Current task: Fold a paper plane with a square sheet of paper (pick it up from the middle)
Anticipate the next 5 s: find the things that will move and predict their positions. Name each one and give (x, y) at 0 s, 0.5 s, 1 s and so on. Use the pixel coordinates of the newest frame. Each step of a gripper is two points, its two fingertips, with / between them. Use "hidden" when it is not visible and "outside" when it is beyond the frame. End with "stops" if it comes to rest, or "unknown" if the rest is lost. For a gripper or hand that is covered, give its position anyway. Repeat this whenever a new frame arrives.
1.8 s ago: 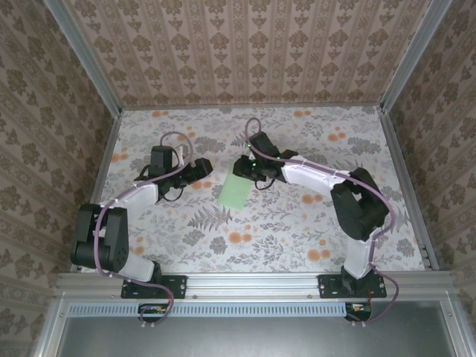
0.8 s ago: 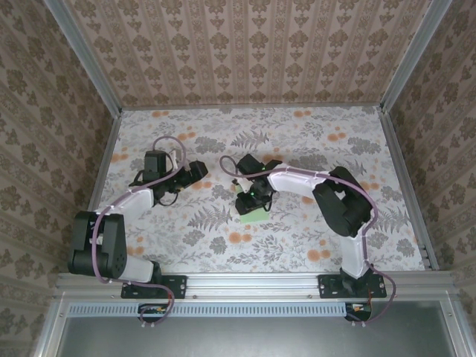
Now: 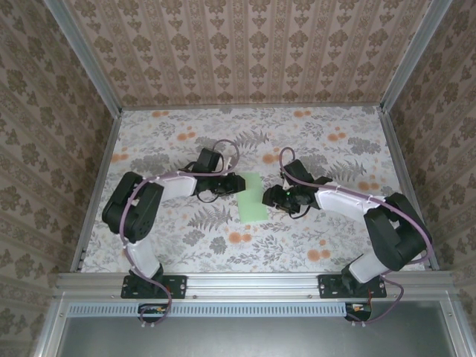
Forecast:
robot's right gripper: (264, 203)/(275, 207) (263, 207)/(273, 211) (260, 211)/(268, 214) (255, 214)/(262, 217) (251, 203)/(258, 207) (252, 205)/(259, 209) (260, 214)/(262, 215) (261, 212)/(264, 214) (262, 213)/(263, 213) (252, 205)/(253, 205) (243, 203)/(244, 203)

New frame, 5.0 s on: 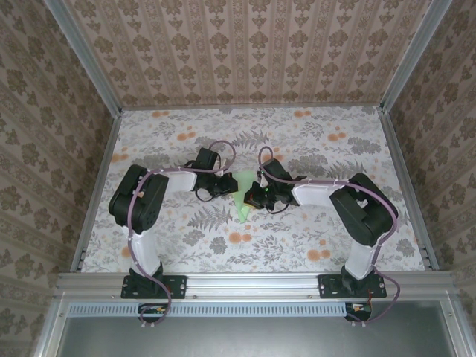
robot's left gripper: (239, 189)/(240, 189) (239, 190)/(240, 189) (239, 190)/(240, 189) (239, 190)/(240, 189) (239, 190)/(240, 189) (239, 190)/(240, 189) (229, 184)/(233, 182) (225, 187)/(228, 185) (238, 194)/(240, 193) (239, 197)/(240, 197) (239, 197)/(239, 197)

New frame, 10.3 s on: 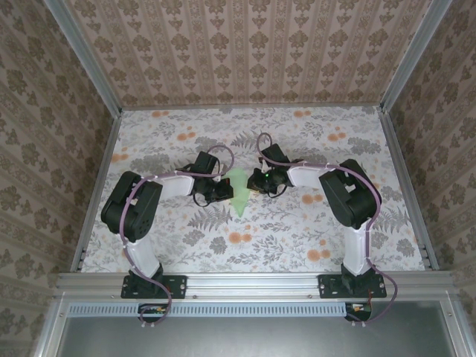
robot's left gripper: (233, 195)/(233, 195) (233, 195)/(233, 195) (234, 195)/(234, 195) (233, 195)/(233, 195) (233, 195)/(233, 195) (233, 195)/(233, 195) (224, 199)/(227, 197) (237, 207)/(238, 207) (237, 211)/(237, 211) (237, 212)/(237, 212) (233, 212)/(233, 212)
robot's right gripper: (248, 188)/(250, 189) (238, 201)/(240, 202) (235, 213)/(236, 213) (236, 216)/(238, 217) (239, 208)/(240, 209) (239, 203)/(241, 203) (238, 203)/(240, 203) (237, 203)/(238, 204) stops

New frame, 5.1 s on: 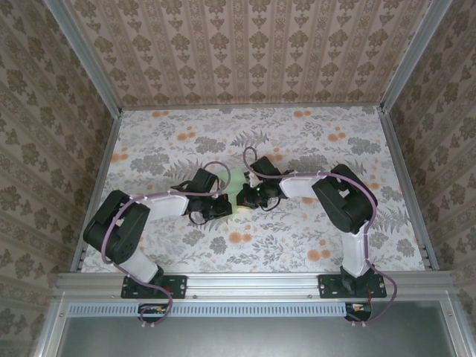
light green paper sheet: (233, 190) (233, 190) (231, 190) (229, 191) (229, 192) (229, 193) (229, 193) (247, 192) stops
robot's left gripper: (233, 211)/(233, 211) (234, 213)/(235, 213) (234, 213)/(234, 213) (234, 214)/(234, 214) (232, 217)/(232, 217) (231, 218)/(231, 218) (230, 220)/(230, 219) (231, 211)/(234, 211) (245, 199)/(249, 198) (241, 200)/(242, 200) (241, 200)/(241, 200)
robot's right gripper: (236, 206)/(237, 206) (236, 205)/(237, 206) (233, 206)/(234, 206) (237, 191)/(238, 192) (248, 175)/(249, 176) (231, 197)/(233, 198) (233, 201)/(235, 201) (250, 200)/(252, 200) (264, 189)/(275, 195) (261, 194)/(272, 200) (256, 191)/(264, 196)

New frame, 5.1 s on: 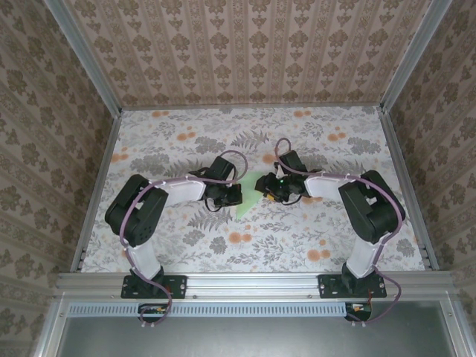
light green paper sheet: (249, 192) (249, 192) (249, 192) (249, 192) (255, 190) (262, 189) (269, 187) (269, 194) stops
robot's left gripper: (241, 200)/(241, 200) (241, 200)/(241, 200) (241, 200)/(241, 200) (241, 200)/(241, 200) (235, 194)/(242, 193) (228, 176)/(247, 177) (244, 181)/(260, 189) (254, 189)/(265, 197) (255, 194)/(263, 201) (260, 197)/(263, 199) (260, 199)/(261, 200)
robot's right gripper: (255, 190)/(263, 195) (255, 191)/(263, 196) (255, 190)/(262, 195) (250, 191)/(255, 195) (255, 191)/(255, 191) (271, 175)/(271, 175) (271, 185)/(271, 185) (270, 191)/(270, 191) (269, 190)/(270, 190) (265, 189)/(269, 194) (270, 175)/(282, 185)

